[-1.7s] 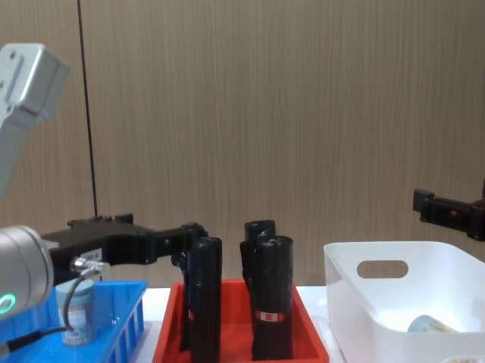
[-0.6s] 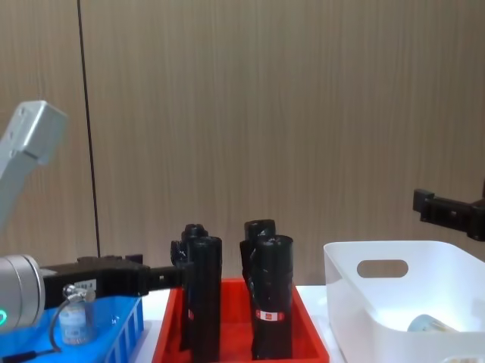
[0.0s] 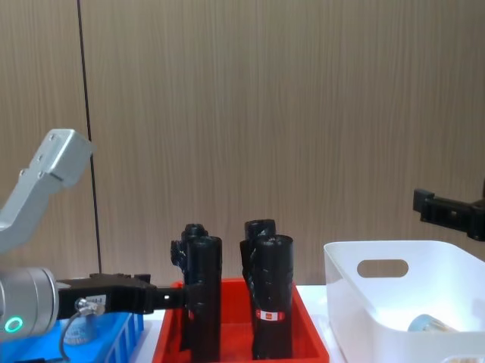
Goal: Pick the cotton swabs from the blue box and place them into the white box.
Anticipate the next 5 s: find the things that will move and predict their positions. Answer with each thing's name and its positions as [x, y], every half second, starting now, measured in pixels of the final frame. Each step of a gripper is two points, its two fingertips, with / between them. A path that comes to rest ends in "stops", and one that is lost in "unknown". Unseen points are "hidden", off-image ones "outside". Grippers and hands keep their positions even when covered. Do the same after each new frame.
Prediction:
black trash bag roll: [205, 299] [205, 299] [205, 299] [205, 299] [205, 299] [205, 299] [204, 299] [203, 294] [202, 273] [202, 249] [199, 232]
left gripper: [203, 296]/[145, 282] [208, 294]/[158, 278] [213, 293]/[169, 275] [218, 293]/[171, 275] [224, 290]/[178, 273] [230, 289]/[184, 272] [227, 287]/[191, 274] [222, 281]/[196, 273] [220, 258]/[193, 251] [220, 233]/[193, 228] [219, 217]/[189, 212]

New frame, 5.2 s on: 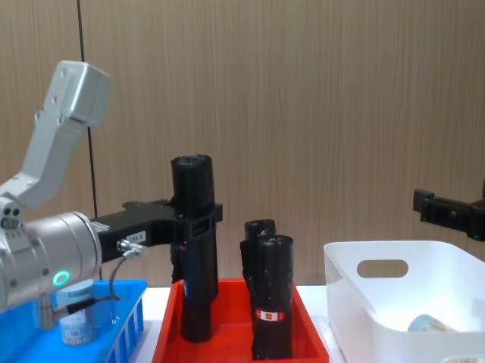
black trash bag roll: [196, 228] [198, 222] [226, 213] [249, 205] [263, 191] [275, 209] [277, 214] [280, 220] stops
left gripper: [218, 213]/[186, 207] [221, 203]/[186, 198] [248, 195]/[213, 191] [271, 183]/[237, 179] [284, 169]/[254, 168] [296, 185]/[266, 182] [299, 191]/[269, 187] [302, 197]/[271, 191] stops
right gripper: [418, 200]/[483, 189] [418, 200]/[483, 189] [418, 200]/[483, 189] [418, 200]/[483, 189] [418, 200]/[483, 189] [418, 200]/[483, 189] [415, 200]/[482, 188] [412, 199]/[480, 186] [395, 216]/[456, 201] [374, 236]/[430, 219] [340, 265]/[392, 247]

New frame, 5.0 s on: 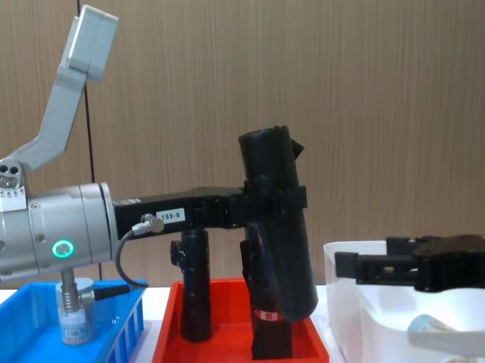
black trash bag roll: [280, 220] [280, 220] [280, 220] [279, 220] [278, 223] [277, 223] [277, 223] [277, 223] [277, 222] [277, 221] [296, 220]
left gripper: [302, 197]/[271, 191] [302, 197]/[271, 191] [302, 197]/[271, 191] [302, 197]/[271, 191] [302, 197]/[271, 191] [302, 197]/[271, 191] [302, 197]/[271, 191] [303, 198]/[271, 191] [307, 198]/[269, 191] [311, 199]/[267, 191] [311, 199]/[267, 191]
right gripper: [340, 265]/[392, 247] [304, 277]/[359, 258] [280, 274]/[334, 256] [262, 263]/[317, 247] [248, 268]/[304, 252] [241, 263]/[291, 248] [242, 255]/[278, 242] [246, 251]/[271, 242] [246, 250]/[271, 241] [246, 250]/[271, 240] [267, 247]/[292, 238]

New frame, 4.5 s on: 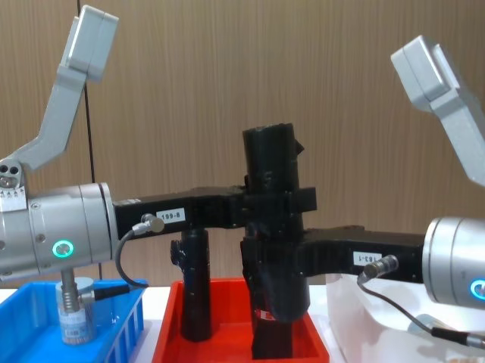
black trash bag roll: [277, 221] [296, 220] [316, 218] [342, 214] [374, 202] [402, 207] [407, 242] [378, 309] [380, 340] stops
right gripper: [246, 250]/[271, 240] [267, 247]/[292, 238] [288, 244]/[312, 235] [314, 237]/[339, 230] [347, 224]/[374, 217] [376, 228]/[400, 223] [392, 249]/[420, 242] [389, 257]/[433, 247] [383, 256]/[433, 244] stops

